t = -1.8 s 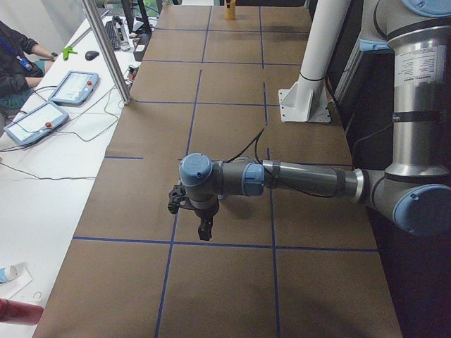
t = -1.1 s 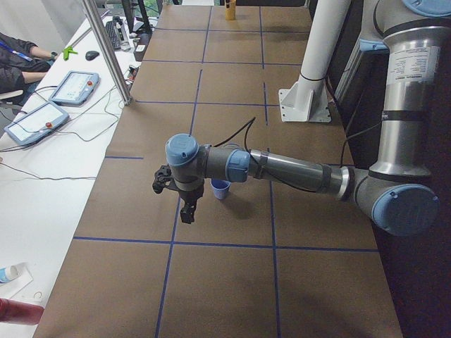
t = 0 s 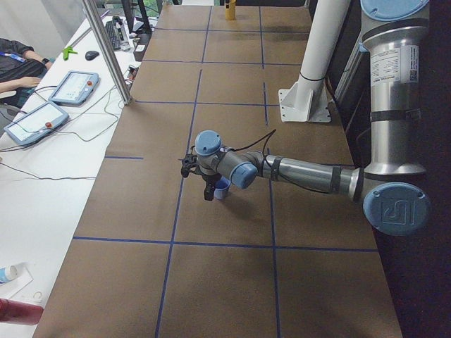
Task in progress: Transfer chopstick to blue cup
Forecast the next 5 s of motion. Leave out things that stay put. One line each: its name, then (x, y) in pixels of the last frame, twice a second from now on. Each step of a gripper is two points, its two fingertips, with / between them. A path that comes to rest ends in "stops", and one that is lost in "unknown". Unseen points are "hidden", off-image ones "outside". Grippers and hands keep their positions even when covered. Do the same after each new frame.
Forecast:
blue cup: (221, 188) (221, 188) (221, 188) (221, 188) (220, 159) (220, 128) (219, 98) (222, 95) stops
left gripper: (208, 200)/(211, 191) (214, 203)/(217, 193) (216, 202)/(218, 192) (218, 199)/(219, 192) (219, 168)/(220, 161) (220, 136)/(220, 129) (221, 103)/(221, 97) (223, 101)/(223, 95) (226, 102)/(226, 96) (225, 103)/(226, 95) (222, 119)/(223, 111)

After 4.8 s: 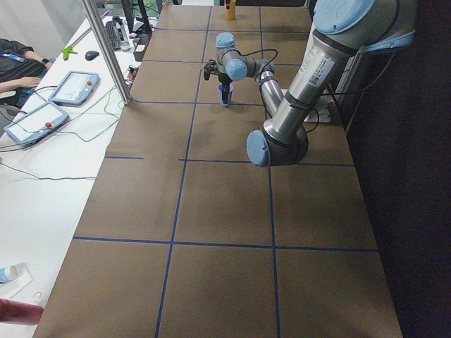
left gripper: (225, 104)/(225, 95) (216, 151)/(218, 145) (208, 199)/(210, 194) (199, 247)/(202, 244) (198, 246)/(201, 243) (198, 244)/(201, 241) stops

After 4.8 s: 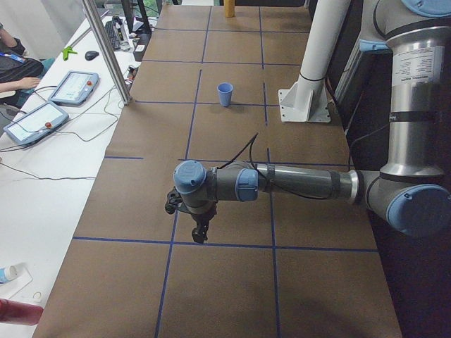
pink chopstick: hidden hidden hidden hidden (218, 46) (218, 54) (220, 65) (222, 74) (222, 79) (220, 82) (219, 83)
right gripper: outside outside outside outside (211, 37)/(211, 36) (211, 45)/(212, 43) (213, 55)/(214, 54) (215, 64)/(216, 62) (214, 69)/(215, 67) (212, 71)/(213, 68) (209, 62)/(210, 59)

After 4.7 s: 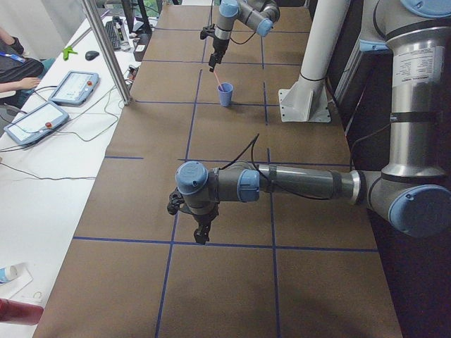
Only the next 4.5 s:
right gripper: (211, 72)/(212, 68) (207, 56)/(208, 53) (203, 41)/(204, 38) outside outside outside outside outside outside outside

